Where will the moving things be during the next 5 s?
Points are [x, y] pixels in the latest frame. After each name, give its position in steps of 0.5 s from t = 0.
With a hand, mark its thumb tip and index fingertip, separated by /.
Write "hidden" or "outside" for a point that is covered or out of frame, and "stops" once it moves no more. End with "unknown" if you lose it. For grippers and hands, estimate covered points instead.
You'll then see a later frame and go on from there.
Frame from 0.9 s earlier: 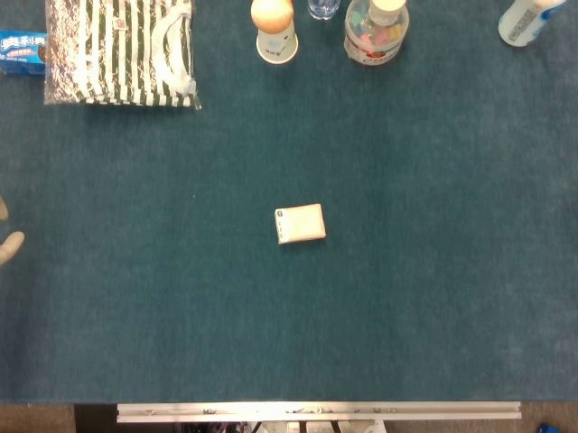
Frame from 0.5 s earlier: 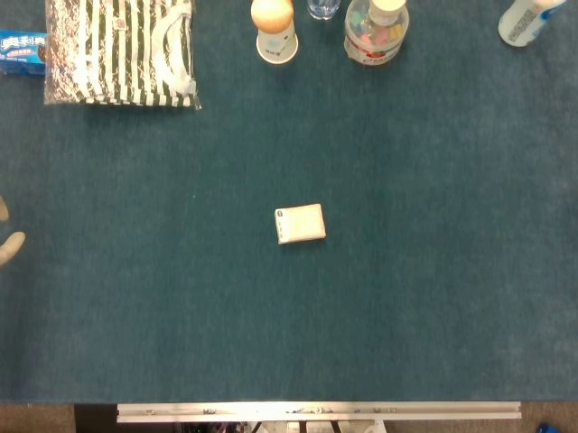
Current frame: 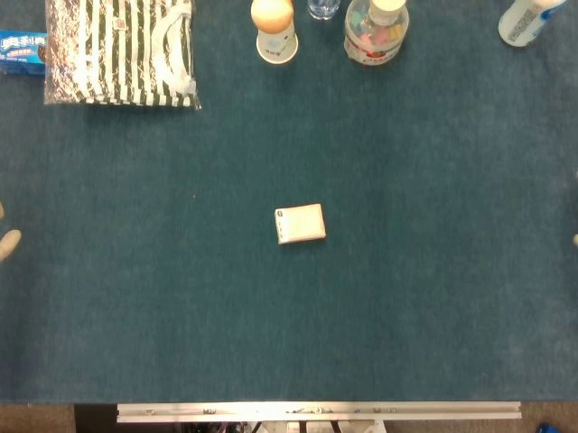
left robot hand: [16, 234]/[0, 214] [12, 232]/[0, 212] [5, 230]/[0, 210] [2, 229]/[0, 209] outside outside outside outside outside outside outside
right robot hand: [576, 239]/[576, 175] [485, 248]/[459, 191] [423, 247]/[380, 203] [393, 245]/[355, 206] [368, 252]/[331, 217] [356, 257]/[320, 224] [352, 257]/[315, 224] [356, 258]/[322, 226] [358, 258]/[316, 223] [463, 237]/[434, 196] outside

